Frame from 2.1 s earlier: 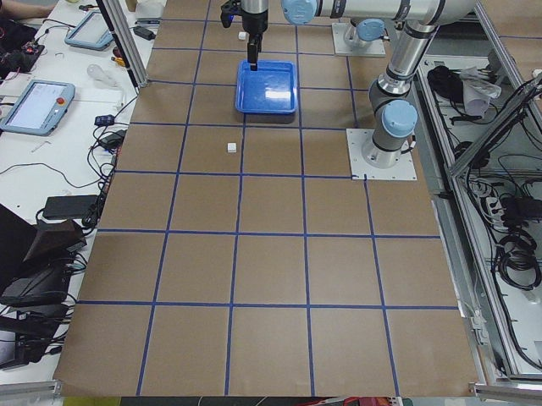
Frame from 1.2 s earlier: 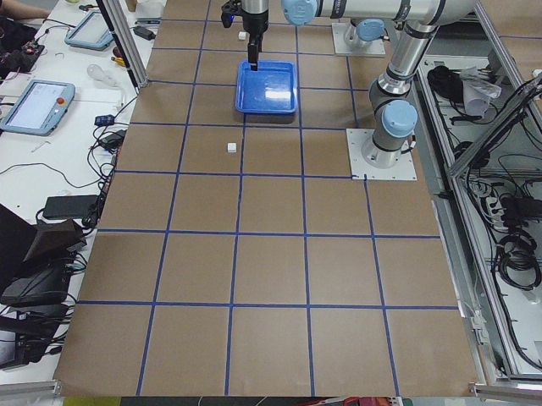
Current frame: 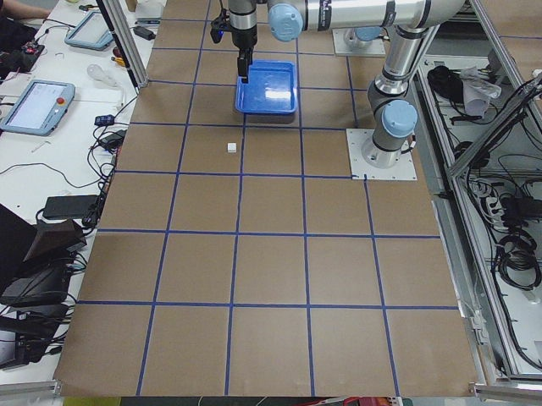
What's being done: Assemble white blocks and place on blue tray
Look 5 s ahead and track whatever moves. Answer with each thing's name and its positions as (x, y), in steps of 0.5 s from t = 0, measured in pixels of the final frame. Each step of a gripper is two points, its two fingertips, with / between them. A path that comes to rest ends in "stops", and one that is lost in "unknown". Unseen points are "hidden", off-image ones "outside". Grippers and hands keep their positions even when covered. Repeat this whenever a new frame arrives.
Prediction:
white block: (232, 147) (232, 147) (232, 147) (232, 147) (232, 147) (232, 147) (232, 147) (231, 144) (230, 123) (243, 91) (255, 81)
robot's left gripper: (247, 83)/(251, 66) (226, 119)/(231, 101) (225, 143)/(229, 125) (224, 149)/(228, 132) (226, 153)/(229, 136) (232, 155)/(234, 139) (232, 154)/(234, 142) (231, 150)/(232, 144) (229, 128)/(230, 121) (243, 92)/(243, 85) (258, 85)/(258, 79)
robot's right gripper: outside outside outside (250, 7)/(235, 4) (252, 19)/(236, 16) (254, 28)/(238, 26) (253, 31)/(237, 29) (252, 36)/(237, 35) (249, 39)/(238, 38) (245, 36)/(239, 35) (249, 27)/(242, 27)

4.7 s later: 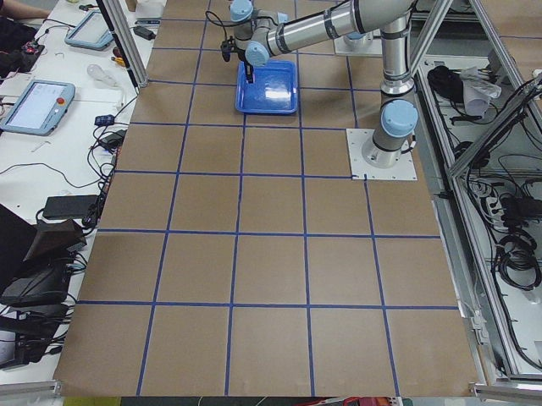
white block: (251, 79) (258, 82) (265, 86) (268, 88) (270, 90) (269, 91) (269, 91) hidden hidden hidden hidden
robot's left gripper: (251, 84)/(250, 78) (261, 88)/(260, 82) (266, 90)/(265, 85) (271, 95)/(270, 85) (268, 96)/(266, 83) (264, 100)/(263, 90) (269, 96)/(269, 96) stops
robot's right gripper: (245, 32)/(239, 32) (251, 26)/(244, 25) (255, 31)/(248, 31) (261, 40)/(253, 41) (263, 47)/(256, 47) (264, 54)/(256, 54) (271, 65)/(264, 65) (272, 72)/(265, 72) (270, 77)/(263, 78) (270, 79)/(263, 79) (270, 82)/(263, 82)

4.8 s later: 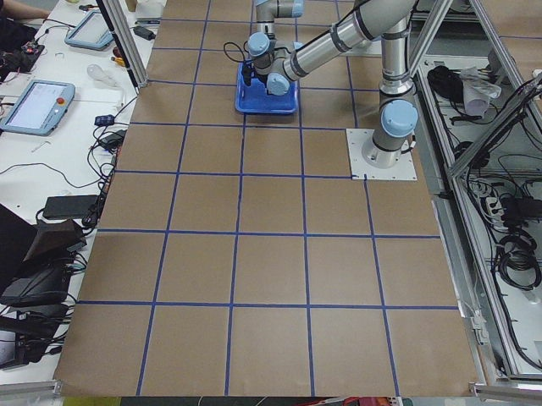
robot's left gripper: (271, 93)/(271, 93) (270, 93)/(270, 93) (270, 92)/(270, 92) (269, 92)/(269, 92) (269, 92)/(269, 92) (269, 93)/(269, 93) (271, 93)/(271, 93) (271, 92)/(271, 92) (270, 91)/(270, 91) (257, 88)/(257, 88) (243, 85)/(243, 85)
robot's right gripper: (270, 80)/(263, 81) (271, 85)/(263, 85) (271, 85)/(264, 85) (272, 85)/(265, 85) (277, 82)/(260, 83) (274, 73)/(255, 73) (267, 47)/(247, 47) (265, 9)/(244, 9) outside outside outside

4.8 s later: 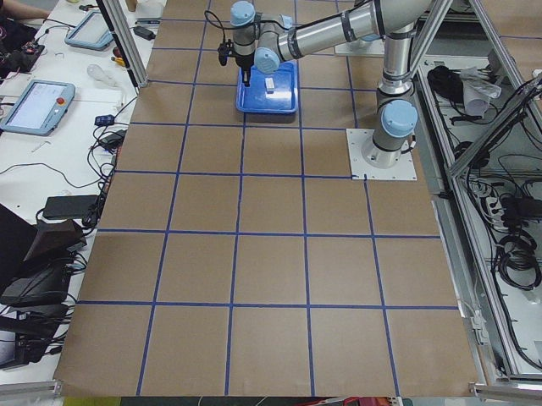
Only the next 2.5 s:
robot's left gripper: (248, 87)/(248, 87) (240, 83)/(240, 83) (245, 75)/(247, 66) (244, 68)/(248, 52) stops

